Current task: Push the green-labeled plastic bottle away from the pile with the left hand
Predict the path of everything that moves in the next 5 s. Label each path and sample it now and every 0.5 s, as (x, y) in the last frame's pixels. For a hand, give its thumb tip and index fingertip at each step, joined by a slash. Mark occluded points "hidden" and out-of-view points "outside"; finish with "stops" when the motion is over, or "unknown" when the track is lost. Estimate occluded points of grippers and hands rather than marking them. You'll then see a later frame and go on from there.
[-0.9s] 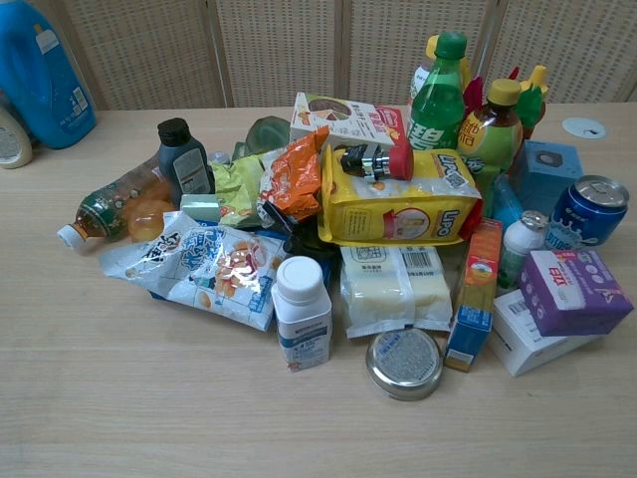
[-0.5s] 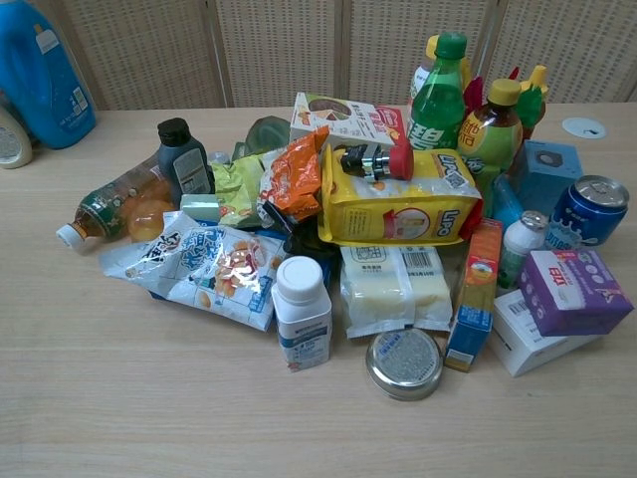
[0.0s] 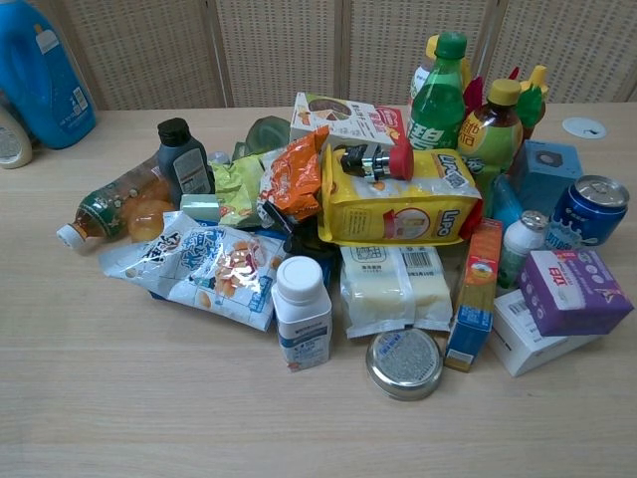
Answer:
green-labeled plastic tea bottle: (126, 198) (126, 198) (126, 198) (126, 197) (122, 192) (116, 186) (111, 181) (107, 177) (107, 177) (102, 171) (99, 165)
left robot hand: outside outside (56, 291)/(114, 195) (61, 320)/(120, 227) (63, 323)/(116, 232) (13, 301)/(65, 214) (11, 288)/(65, 200) (32, 306)/(83, 218) (15, 297)/(61, 215) outside outside

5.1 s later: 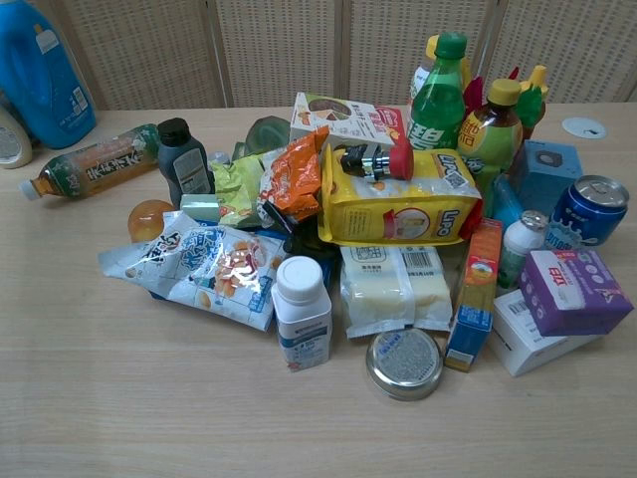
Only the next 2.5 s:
green-labeled plastic tea bottle: (99, 163) (101, 167) (102, 170) (102, 168) (104, 158) (111, 114)
left robot hand: outside (28, 201)/(8, 118) (62, 211)/(46, 140) (87, 215)/(67, 150) (85, 195)/(68, 136) (83, 145)/(66, 90)

